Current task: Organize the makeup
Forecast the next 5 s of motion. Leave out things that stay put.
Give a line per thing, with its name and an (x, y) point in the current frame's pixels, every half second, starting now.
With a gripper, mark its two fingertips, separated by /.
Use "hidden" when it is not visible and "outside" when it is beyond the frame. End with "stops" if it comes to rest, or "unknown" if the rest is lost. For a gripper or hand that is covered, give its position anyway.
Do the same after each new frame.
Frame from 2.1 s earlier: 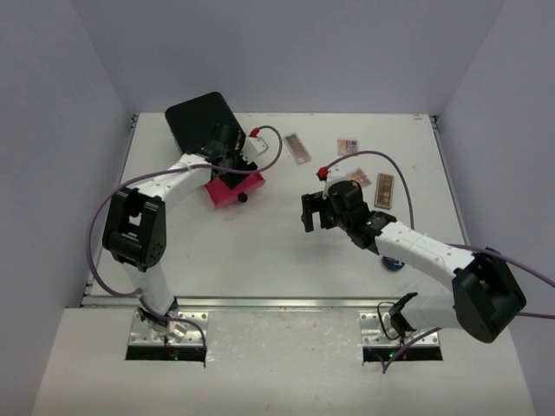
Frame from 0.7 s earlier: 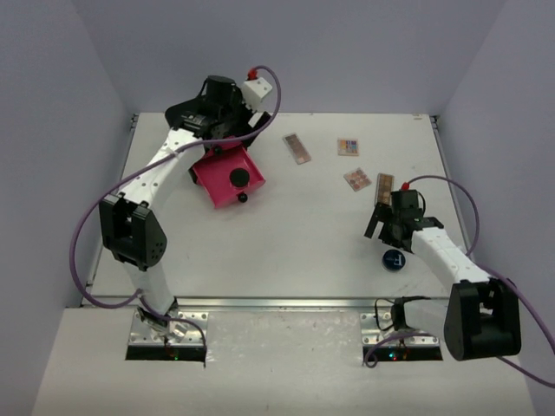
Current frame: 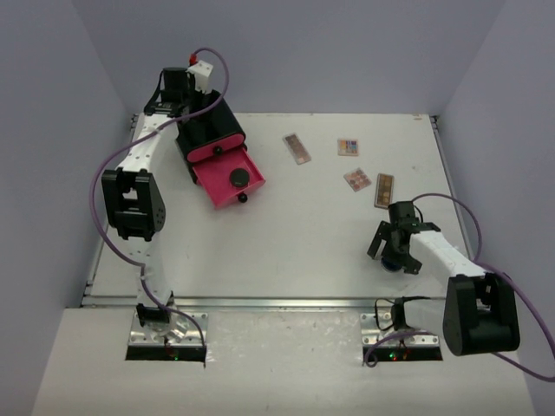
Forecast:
round dark blue compact: (394, 260) (390, 259) (381, 247) (290, 196) (220, 159) hidden hidden hidden (223, 183) stops
robot's right gripper: (374, 258)/(402, 270) (375, 259)/(399, 270) (375, 257)/(393, 264) (278, 169)/(296, 162) (211, 175)/(224, 162) (207, 180)/(219, 168) (213, 185)/(225, 172) (210, 187)/(226, 169) (228, 183)/(237, 176) (249, 215)/(259, 209) (241, 206)/(247, 204)

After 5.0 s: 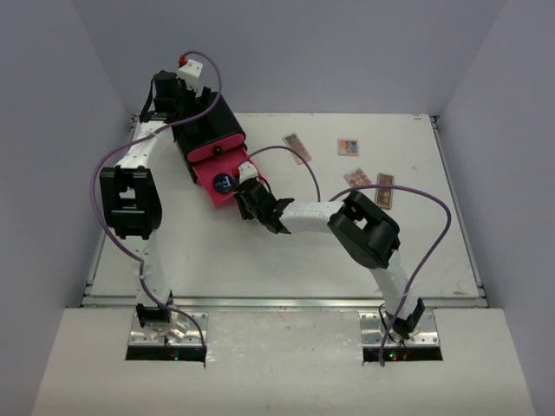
round dark blue compact: (223, 183) (211, 164) hidden hidden hidden hidden hidden hidden hidden hidden hidden
pink drawer with black knob: (229, 177) (220, 165) (217, 159) stops
pink drawer with black knob: hidden hidden (217, 169) (217, 169) (217, 169) (217, 169) (217, 169) (217, 169) (219, 172) (226, 180) (232, 187)
robot's right gripper: (241, 205)/(246, 203) (225, 184)/(231, 182) (217, 167)/(222, 166) (220, 178)/(230, 176) (213, 173)/(223, 170) (216, 174)/(226, 172) (218, 180)/(227, 179) (217, 174)/(226, 173) (219, 174)/(226, 172) (239, 201)/(245, 199) (241, 208)/(247, 205)

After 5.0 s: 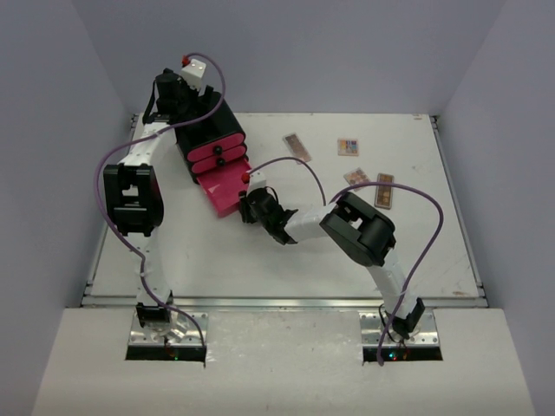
long brown eyeshadow palette: (384, 191) (384, 191) (384, 191) (385, 191) (385, 191) (380, 186) (322, 170) (245, 163) (239, 178) (239, 179) (239, 184)
robot's right gripper: (241, 207)/(247, 205) (240, 217)/(264, 208) (312, 167)/(340, 169) (369, 179)/(395, 188) (374, 195)/(396, 202) (380, 196)/(393, 200) (306, 166)/(319, 162) (238, 178)/(249, 170) (238, 186)/(250, 180) (239, 190)/(251, 183) (232, 186)/(251, 175)

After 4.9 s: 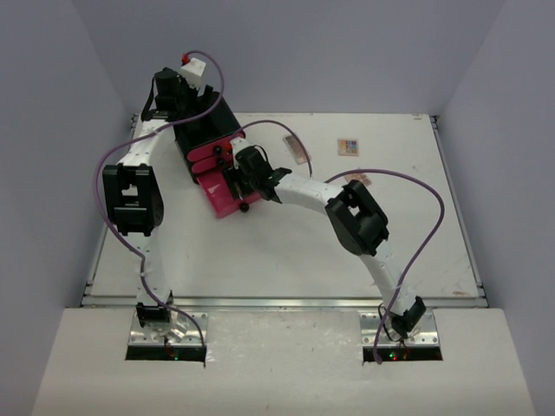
long pale pink eyeshadow palette: (297, 148) (297, 148) (297, 148) (297, 148) (297, 148) (301, 166) (305, 185) (296, 195) (268, 195) (240, 195) (231, 191)
robot's right gripper: (231, 188)/(250, 178) (284, 151)/(310, 141) (347, 180)/(372, 174) (303, 158)/(325, 148) (290, 155)/(312, 148) (289, 158)/(300, 154) (305, 202)/(315, 196) (303, 203)/(314, 198) (270, 199)/(281, 193) (234, 201)/(245, 194) (228, 199)/(239, 194)

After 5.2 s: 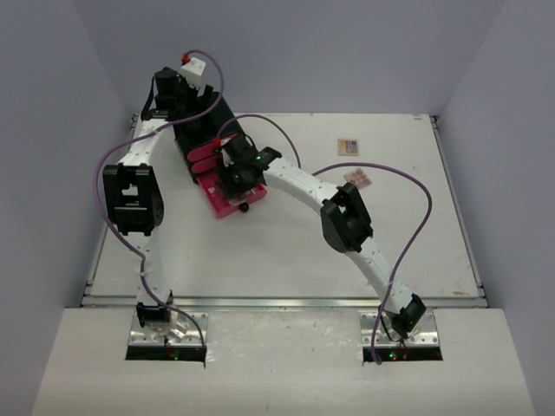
square palette with round peach pans: (357, 179) (357, 179) (357, 179) (357, 179) (357, 179) (357, 179) (358, 179) (358, 180) (356, 179) (340, 173) (308, 172)
robot's left gripper: (176, 92)/(201, 105) (176, 92)/(201, 105) (176, 92)/(202, 105) (176, 92)/(201, 105) (176, 92)/(202, 105) (176, 92)/(201, 105) (176, 92)/(201, 105) (175, 92)/(200, 106) (182, 99)/(207, 112) (194, 96)/(218, 110) (189, 99)/(214, 113)
robot's right gripper: (226, 198)/(237, 192) (220, 193)/(231, 189) (213, 192)/(230, 187) (204, 185)/(221, 177) (319, 152)/(345, 149) (355, 184)/(381, 178) (351, 187)/(373, 179) (353, 183)/(366, 177) (351, 189)/(365, 184) (342, 178)/(356, 171) (304, 175)/(318, 167)

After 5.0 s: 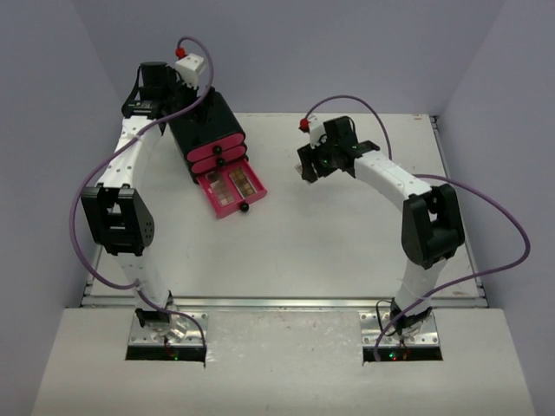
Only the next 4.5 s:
square palette with round peach pans: (308, 172) (256, 171) (221, 190) stops
square multicolored eyeshadow palette: hidden (348, 147) (348, 147) (348, 147) (348, 147) hidden (348, 147) (348, 147) (347, 148) (347, 159)
robot's left gripper: (189, 99)/(214, 113) (183, 108)/(208, 121) (182, 109)/(208, 121) (183, 105)/(208, 117) (183, 104)/(208, 116) (183, 104)/(209, 116) (182, 102)/(207, 115) stops
robot's right gripper: (304, 175)/(318, 167) (227, 178)/(241, 169) (217, 196)/(232, 188) (214, 195)/(231, 186) (212, 193)/(233, 182) (283, 134)/(311, 128) (343, 143)/(368, 145) (335, 148)/(359, 148) (339, 147)/(355, 147) (336, 153)/(353, 153)

